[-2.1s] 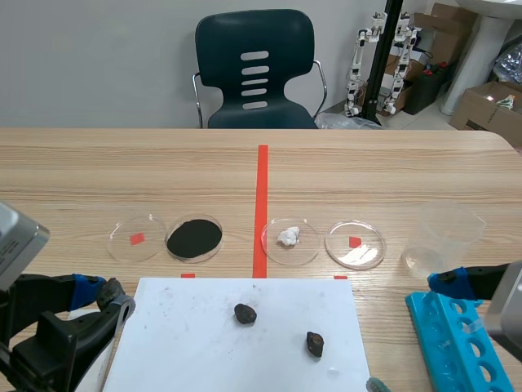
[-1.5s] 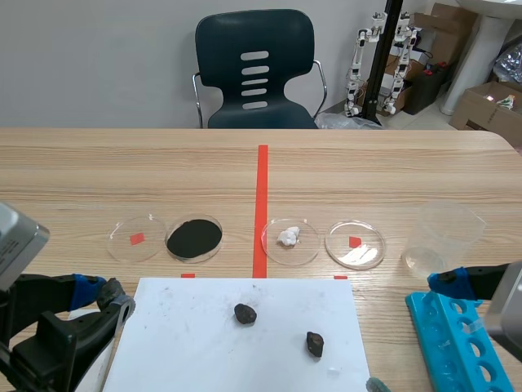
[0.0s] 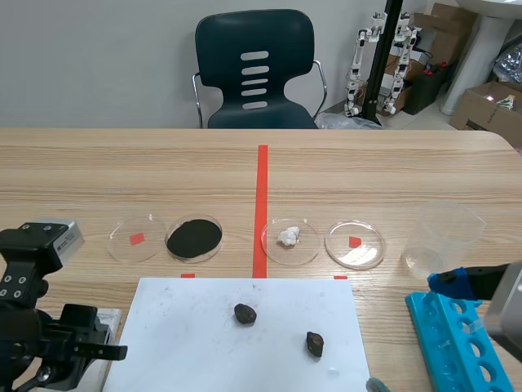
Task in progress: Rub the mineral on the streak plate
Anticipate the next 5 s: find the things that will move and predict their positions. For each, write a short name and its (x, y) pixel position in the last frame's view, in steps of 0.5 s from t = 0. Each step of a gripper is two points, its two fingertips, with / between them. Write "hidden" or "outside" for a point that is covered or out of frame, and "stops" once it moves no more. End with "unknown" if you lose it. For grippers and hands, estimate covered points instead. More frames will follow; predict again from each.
robot's left gripper: (84, 335)/(101, 336) (71, 318)/(86, 317) (78, 316)/(93, 314) (80, 323)/(95, 321) (93, 323)/(108, 322) (101, 323)/(115, 321) (57, 324)/(74, 323) (92, 323)/(107, 322) (60, 324)/(76, 323) (79, 324)/(94, 322) (21, 323)/(39, 322)

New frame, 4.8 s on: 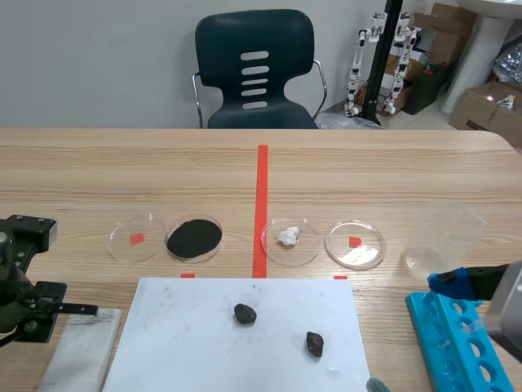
robot's left gripper: (19, 322)/(38, 322) (9, 340)/(29, 339) outside/(20, 302) (68, 279)/(87, 284) (72, 292)/(91, 299) stops

